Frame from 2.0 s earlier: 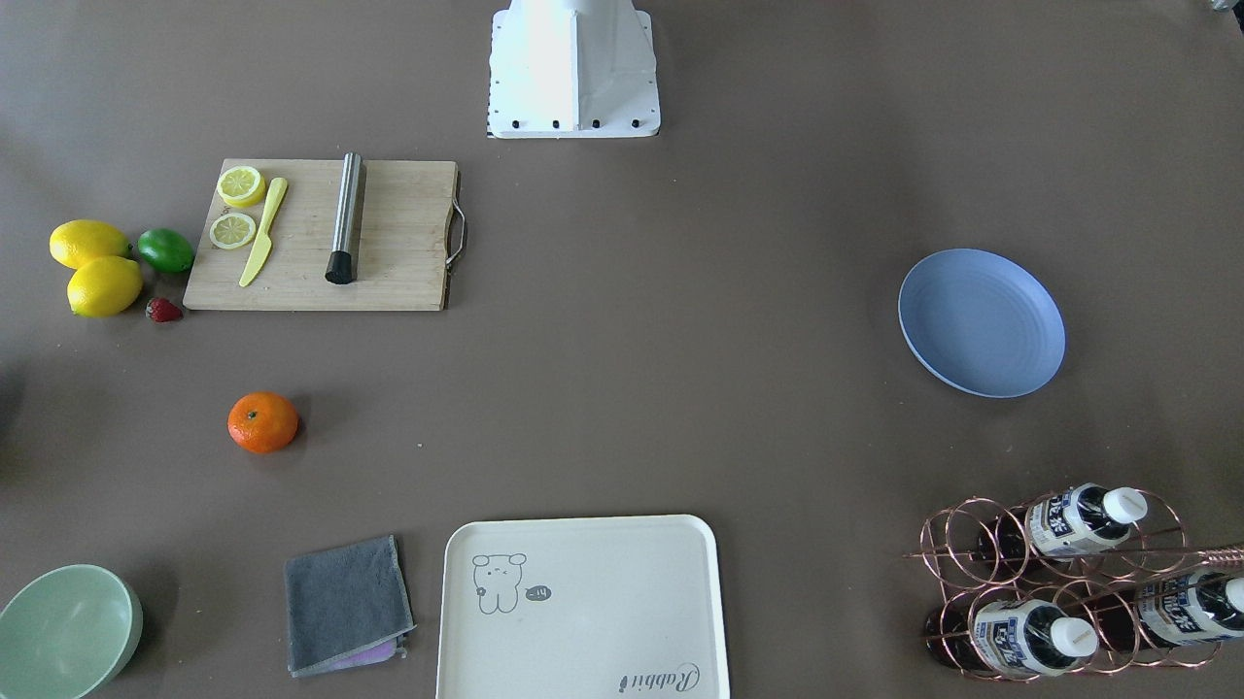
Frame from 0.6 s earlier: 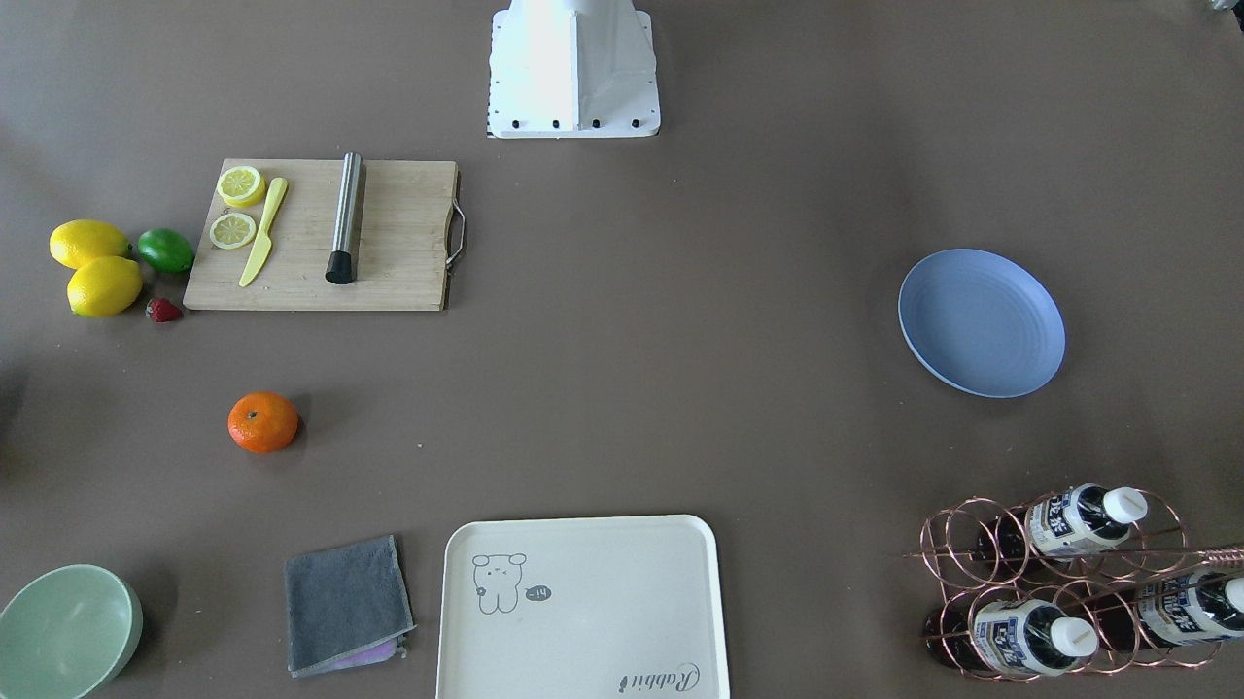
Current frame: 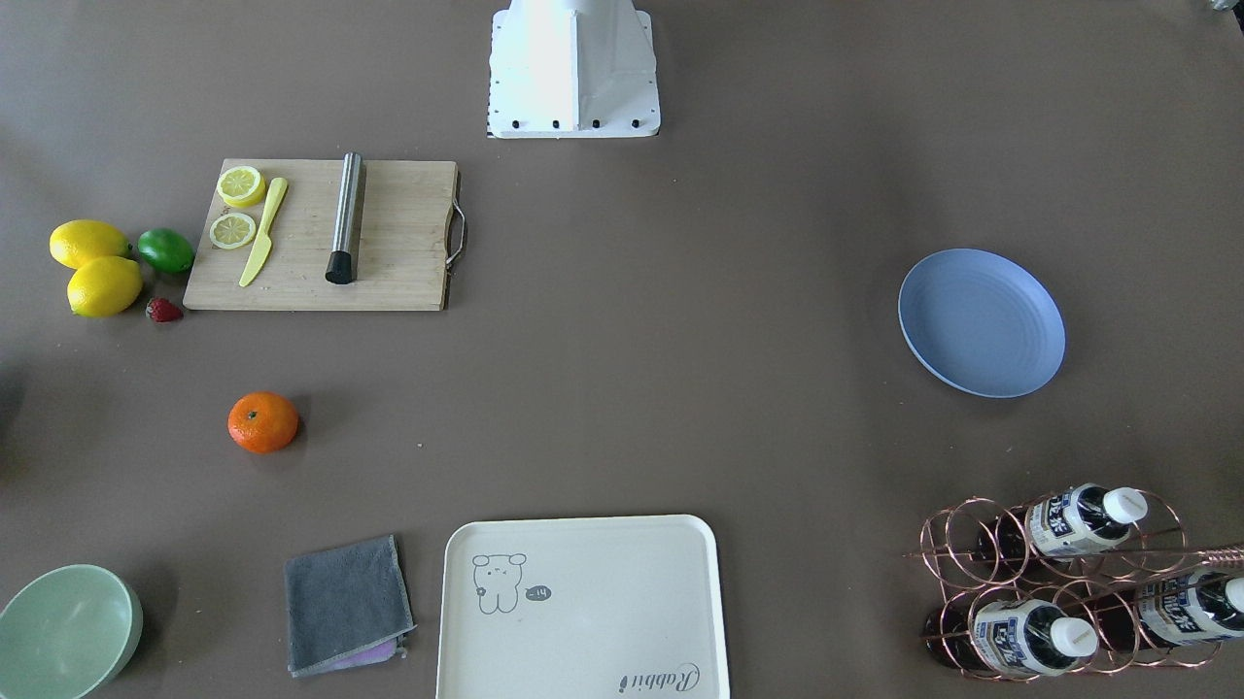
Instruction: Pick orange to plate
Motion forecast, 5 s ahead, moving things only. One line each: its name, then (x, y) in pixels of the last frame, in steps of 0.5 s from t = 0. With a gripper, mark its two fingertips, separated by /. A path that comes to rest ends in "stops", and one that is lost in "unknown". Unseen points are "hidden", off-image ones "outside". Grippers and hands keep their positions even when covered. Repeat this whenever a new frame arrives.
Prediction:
blue plate: (982, 322) (982, 322) (982, 322) (982, 322) (982, 322) (982, 322) (972, 319) (961, 316) (900, 320) (763, 332) (640, 348)
robot's left gripper: outside outside outside outside/(1234, 284) (1196, 330)/(1137, 315) (1125, 340)/(1069, 324) (1095, 343)/(1044, 326) (1060, 342)/(1043, 336) (1029, 329)/(1027, 329) (873, 340)/(871, 339) (720, 349)/(718, 349)
robot's right gripper: outside outside outside outside (80, 326)/outside (109, 328)/(24, 336) (112, 329)/(26, 337) (114, 330)/(27, 338) (114, 329)/(28, 338) (118, 331)/(31, 340) (123, 334)/(37, 343)

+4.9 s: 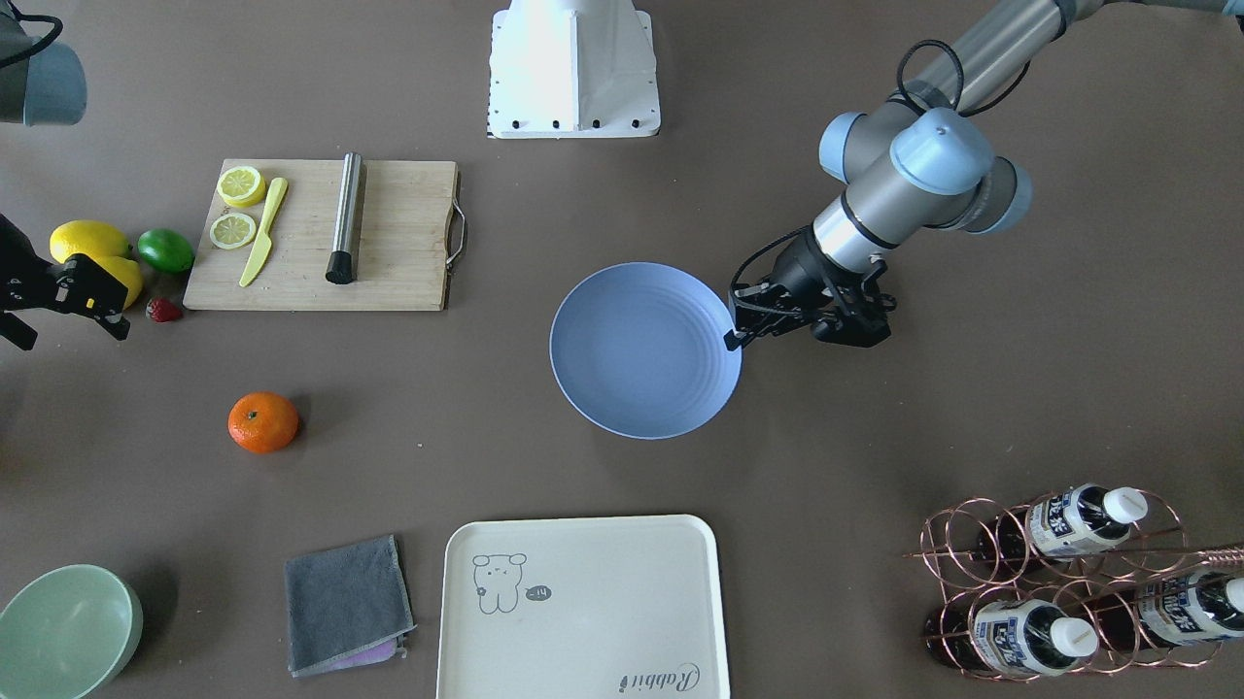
blue plate: (645, 349) (610, 343) (575, 336) stops
robot's left gripper: (736, 350)/(734, 349) (675, 336)/(673, 335) (688, 335)/(659, 332) (818, 349)/(758, 338) (1120, 354)/(1049, 334) outside outside outside stops
robot's right gripper: (123, 334)/(37, 343) (124, 334)/(38, 344) (125, 336)/(39, 345) (132, 349)/(45, 358) (138, 353)/(52, 362) (161, 344)/(77, 356) (220, 348)/(135, 364) (254, 365)/(172, 376) (288, 410)/(211, 417) (307, 416)/(232, 424) (311, 416)/(237, 424)

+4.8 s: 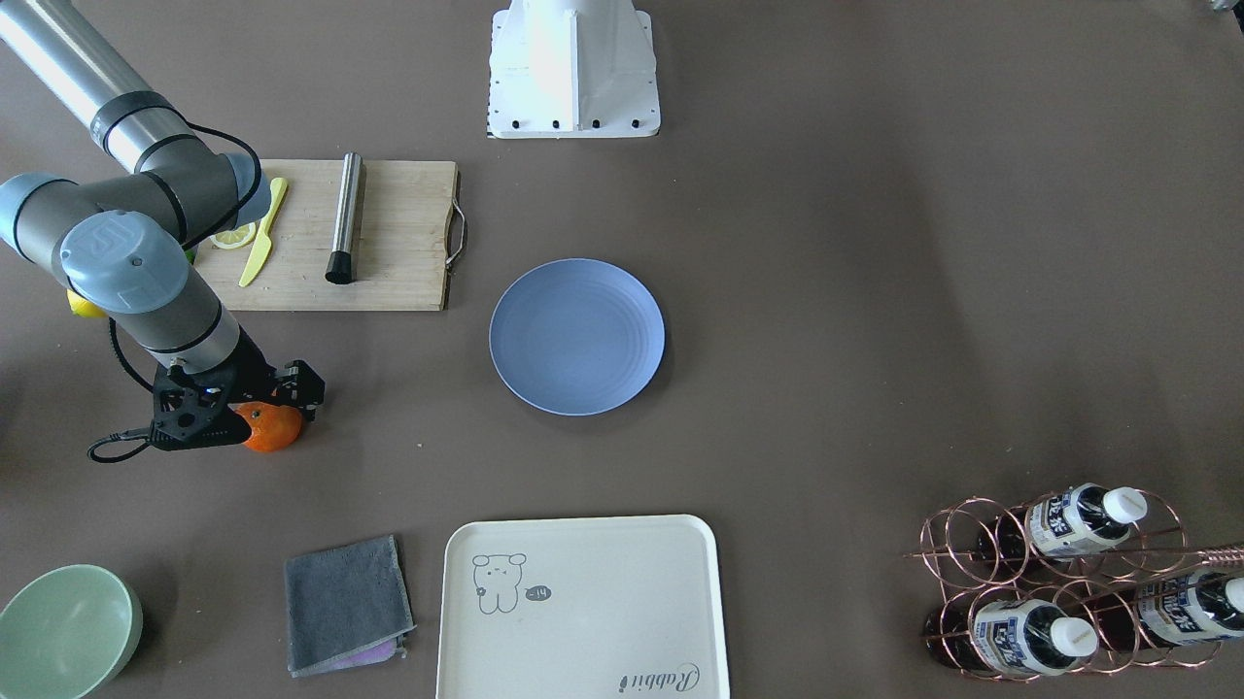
orange: (268, 421) (277, 421) (287, 420) (359, 401) (495, 355) (539, 336) (562, 330) (574, 327) stops
robot's right gripper: (310, 416)/(236, 424) (313, 416)/(239, 423) (314, 419)/(250, 424) (379, 411)/(321, 410) (530, 361)/(475, 349) (607, 332)/(556, 317) (605, 332)/(555, 318) (605, 347)/(539, 333) (503, 396)/(425, 387) (218, 427)/(124, 436) outside

